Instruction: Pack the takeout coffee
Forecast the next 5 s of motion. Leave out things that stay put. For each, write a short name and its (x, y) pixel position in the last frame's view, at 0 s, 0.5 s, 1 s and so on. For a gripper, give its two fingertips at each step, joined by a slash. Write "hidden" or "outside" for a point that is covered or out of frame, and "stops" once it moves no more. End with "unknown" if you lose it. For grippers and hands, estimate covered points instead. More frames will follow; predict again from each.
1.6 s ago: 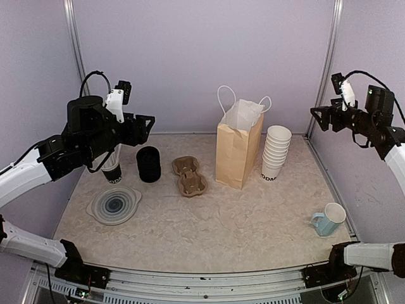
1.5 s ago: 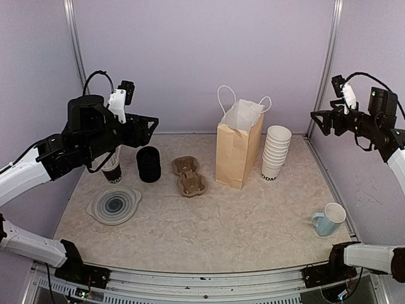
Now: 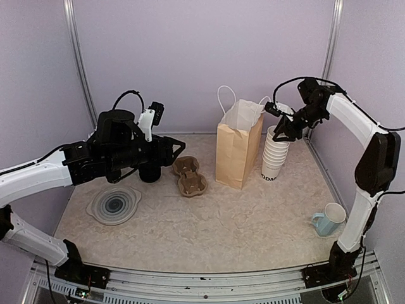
white paper cup: (277, 142) (282, 137) (286, 131) (291, 126) (231, 190) (214, 213) (213, 220) stops
robot's left gripper: (167, 142)/(184, 146) (169, 142)/(186, 146) (175, 146)/(192, 151) (167, 141)/(184, 143) (152, 152)/(169, 153) (151, 159)/(167, 160) (152, 159)/(167, 160) (153, 161)/(166, 161) (155, 155)/(166, 155) (153, 159)/(160, 159) (156, 157)/(160, 157)
robot's right gripper: (273, 140)/(275, 133) (274, 136)/(274, 136) (286, 114)/(286, 114) (296, 127)/(296, 127) (230, 197)/(230, 197) (215, 218)/(214, 218) (213, 225)/(213, 223) (214, 222)/(211, 212) (248, 205)/(247, 197) stops

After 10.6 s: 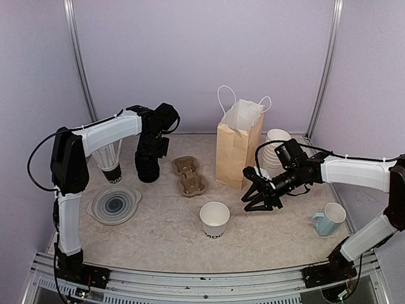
black cup lid: (146, 156) (147, 155) (148, 154) (149, 152) (149, 148) (163, 136) (193, 126) (203, 116) (202, 112) (203, 113) (211, 126)
robot's left gripper: (150, 154)/(157, 155) (130, 154)/(140, 155) (136, 156)/(142, 156) (137, 153)/(139, 153) (137, 149)/(140, 149) (154, 137)/(156, 137) (198, 124)/(199, 124) (201, 119)/(201, 118) (205, 118)/(205, 117) (205, 117)/(205, 116) (201, 131)/(205, 124)
robot's right gripper: (246, 209)/(243, 200) (246, 211)/(243, 202) (246, 211)/(243, 203) (245, 213)/(243, 205) (245, 215)/(243, 206) (241, 192)/(237, 184) (235, 134)/(231, 118) (222, 127)/(223, 112) (205, 125)/(207, 108) (203, 120)/(206, 108) (208, 132)/(211, 119)

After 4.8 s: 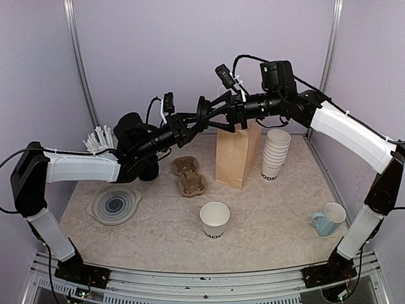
black cup lid: (202, 114) (220, 142) (227, 187) (219, 206) (218, 211) (218, 213) (222, 208) (222, 210) (221, 212) (219, 216) (220, 216)
robot's left gripper: (206, 120)/(206, 116) (186, 141)/(194, 136) (180, 198)/(190, 196) (185, 216)/(194, 213) (192, 223)/(200, 220) (195, 224)/(203, 221) (194, 225)/(203, 222) (197, 224)/(205, 222) (198, 225)/(207, 223) (197, 225)/(206, 223) (184, 205)/(195, 201)
robot's right gripper: (203, 121)/(206, 110) (225, 152)/(223, 133) (235, 195)/(225, 177) (227, 214)/(217, 197) (225, 218)/(215, 201) (223, 220)/(214, 203) (230, 216)/(220, 198) (228, 217)/(219, 200) (227, 220)/(217, 201) (226, 224)/(214, 203) (234, 191)/(232, 177)

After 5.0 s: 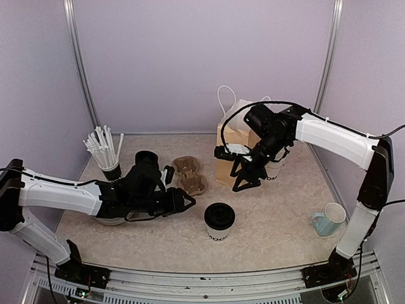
white paper cup: (219, 222) (219, 222) (220, 223) (221, 223) (221, 223) (221, 223) (220, 224) (221, 226) (223, 224) (226, 220) (229, 215)
black cup lid: (220, 216) (220, 216) (221, 216) (221, 216) (221, 217) (221, 217) (220, 217) (221, 219) (224, 217) (226, 213) (229, 208)
brown paper bag with white handles: (239, 144) (239, 144) (240, 146) (240, 146) (240, 146) (240, 146) (240, 146) (232, 144) (228, 143) stops
robot's left gripper: (184, 205)/(195, 201) (198, 206)/(208, 203) (203, 211)/(212, 209) (205, 211)/(213, 209) (210, 212)/(217, 210) (210, 209)/(218, 207) (205, 202)/(215, 200) (198, 223)/(208, 223) (202, 225)/(212, 224) (202, 219)/(212, 219) (207, 215)/(216, 214)
robot's right gripper: (234, 191)/(232, 177) (234, 196)/(234, 189) (232, 204)/(232, 200) (231, 210)/(231, 207) (231, 211)/(231, 210) (232, 211)/(232, 208) (235, 212)/(234, 208) (234, 224)/(233, 219) (236, 225)/(235, 219) (238, 219)/(237, 212) (244, 218)/(243, 210)

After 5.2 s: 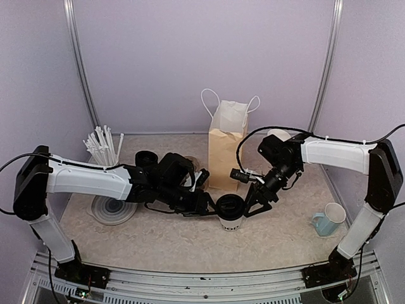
robot's left gripper: (208, 213)/(218, 212) (209, 214)/(219, 213) (211, 214)/(220, 213) (211, 213)/(220, 212) (212, 214)/(220, 212) (213, 211)/(222, 210) (215, 203)/(226, 203) (199, 165)/(225, 171) (186, 159)/(213, 163) (190, 160)/(214, 163) (191, 161)/(214, 164)
robot's right gripper: (245, 216)/(245, 208) (249, 219)/(249, 212) (249, 214)/(250, 209) (248, 208)/(249, 206) (247, 209)/(249, 208) (248, 208)/(249, 207) (250, 198)/(252, 192) (246, 200)/(242, 177) (236, 209)/(232, 186) (236, 213)/(232, 193) (247, 212)/(245, 196)

